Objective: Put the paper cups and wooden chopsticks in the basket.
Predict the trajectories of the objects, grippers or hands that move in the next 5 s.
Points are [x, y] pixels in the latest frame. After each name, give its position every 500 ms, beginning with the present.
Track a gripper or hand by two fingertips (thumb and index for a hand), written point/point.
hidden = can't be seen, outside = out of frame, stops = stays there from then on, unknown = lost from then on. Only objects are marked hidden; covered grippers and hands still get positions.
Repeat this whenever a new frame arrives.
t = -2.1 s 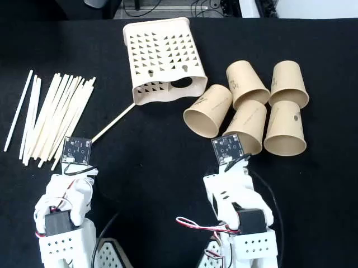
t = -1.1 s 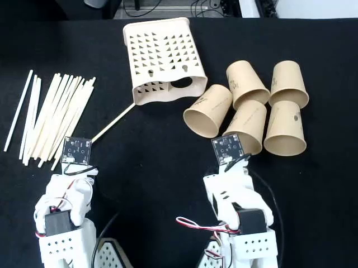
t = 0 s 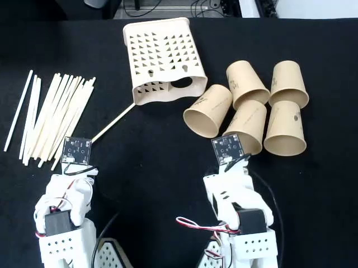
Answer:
beige plastic basket: [165, 61] [165, 61] [165, 61] [165, 61] [165, 61] [162, 58] [153, 58] [140, 61] [137, 65] [137, 68] [138, 72]
left gripper: [78, 170]/[83, 171] [78, 170]/[83, 171] [96, 145]/[106, 147] [113, 120]/[129, 122] [128, 98]/[146, 100] [128, 87]/[138, 87] [119, 78]/[124, 77] [103, 73]/[108, 71] [100, 70]/[105, 68] [99, 71]/[105, 70] [99, 72]/[104, 72]
right gripper: [220, 166]/[225, 165] [220, 166]/[225, 165] [220, 169]/[225, 168] [220, 172]/[225, 171] stops

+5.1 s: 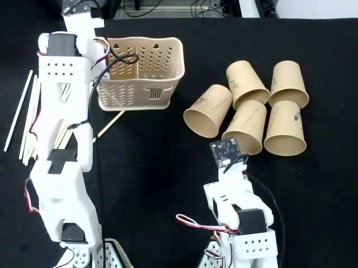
beige plastic basket: [138, 73] [138, 75] [139, 69] [137, 63] [133, 57] [132, 56] [138, 76] [144, 96] [146, 116] [144, 129] [143, 114]
wooden chopstick: [104, 131] [105, 135] [105, 133] [105, 132] [105, 132] [105, 132] [102, 137] [99, 143] [99, 149] [102, 154] [103, 155]
left gripper: [98, 73]/[103, 72] [100, 73]/[114, 69] [100, 59]/[116, 50] [99, 54]/[112, 47] [97, 53]/[107, 48] [97, 56]/[103, 54] [100, 74]/[106, 73] [103, 93]/[109, 93] [104, 110]/[110, 111] [101, 120]/[108, 121] [100, 107]/[106, 106]

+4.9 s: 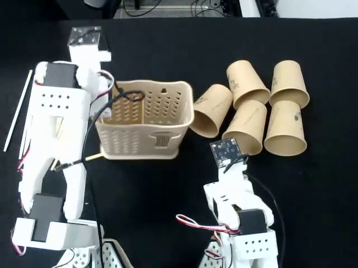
beige plastic basket: [143, 119] [143, 93] [143, 95] stops
left gripper: [100, 112]/[106, 112] [102, 87]/[109, 85] [99, 88]/[127, 84] [89, 98]/[136, 90] [51, 144]/[107, 122] [46, 162]/[85, 148] [49, 159]/[87, 147] [52, 156]/[88, 146] [56, 159]/[91, 151] [61, 164]/[94, 159] [64, 167]/[95, 163]
right gripper: [220, 175]/[225, 174] [220, 175]/[225, 174] [220, 175]/[225, 174] [220, 174]/[225, 172] [220, 171]/[226, 165] [223, 166]/[244, 134] [218, 157]/[241, 126] [214, 147]/[238, 118] [210, 141]/[233, 112] [205, 138]/[226, 107] [204, 130]/[219, 104]

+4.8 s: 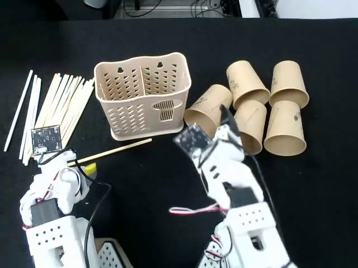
brown paper cup: [208, 111] [208, 109] [208, 112] [189, 99] [165, 83] [142, 66] [157, 75] [161, 81] stops
brown paper cup: [246, 128] [246, 128] [247, 128] [247, 128] [247, 128] [246, 128] [246, 128] [246, 128] [246, 128] [244, 129] [227, 115]
right gripper: [202, 136]/[222, 104] [206, 122]/[215, 104] [211, 115]/[216, 109] [196, 95]/[201, 91] [177, 71]/[182, 67] [157, 47]/[163, 43] [174, 51]/[193, 43] [204, 74]/[214, 59] [232, 115]/[240, 97] [247, 131]/[252, 121] [235, 113]/[239, 109]

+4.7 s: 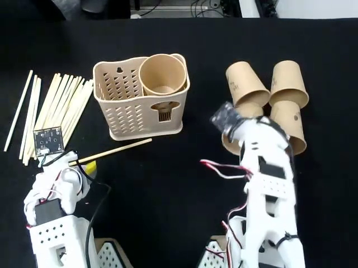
brown paper cup: [243, 129] [216, 106] [188, 83] [166, 65] [164, 68] [163, 72] [163, 75] [162, 78] stops
brown paper cup: [285, 129] [285, 129] [285, 129] [285, 129] [285, 129] [285, 129] [285, 129] [285, 129] [285, 129] [283, 129] [280, 133]
right gripper: [248, 128]/[253, 124] [226, 102]/[230, 98] [203, 77]/[208, 73] [183, 55]/[190, 51] [175, 51]/[188, 44] [188, 56]/[204, 44] [231, 73]/[246, 55] [274, 89]/[288, 67] [283, 140]/[303, 121] [285, 142]/[301, 125] [284, 141]/[295, 129]

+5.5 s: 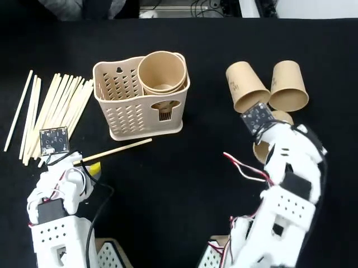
beige plastic basket: [142, 97] [142, 97] [141, 94] [140, 89] [138, 80] [136, 63] stops
brown paper cup: [163, 83] [163, 83] [162, 80] [161, 74] [157, 63] [149, 38] stops
brown paper cup: [162, 78] [162, 78] [162, 76] [160, 70] [157, 59] [148, 33] stops
brown paper cup: [275, 139] [228, 123] [192, 103] [176, 76] [171, 51] [202, 44] [192, 62] stops
left gripper: [70, 167]/[100, 162] [70, 167]/[100, 162] [70, 167]/[100, 162] [70, 167]/[100, 162] [70, 167]/[100, 162] [70, 167]/[100, 162] [69, 165]/[99, 160] [63, 143]/[95, 136] [73, 75]/[105, 72] [74, 32]/[101, 17] [79, 28]/[101, 10]
right gripper: [283, 141]/[289, 136] [240, 119]/[246, 115] [207, 95]/[213, 90] [188, 68]/[197, 61] [174, 47]/[191, 35] [181, 46]/[218, 25] [204, 45]/[239, 24] [249, 60]/[284, 41] [247, 100]/[282, 87] [216, 140]/[247, 126] [187, 116]/[216, 102]
hand on the left: outside outside outside outside outside outside outside outside outside [3, 246]/[38, 266] [23, 207]/[65, 262]

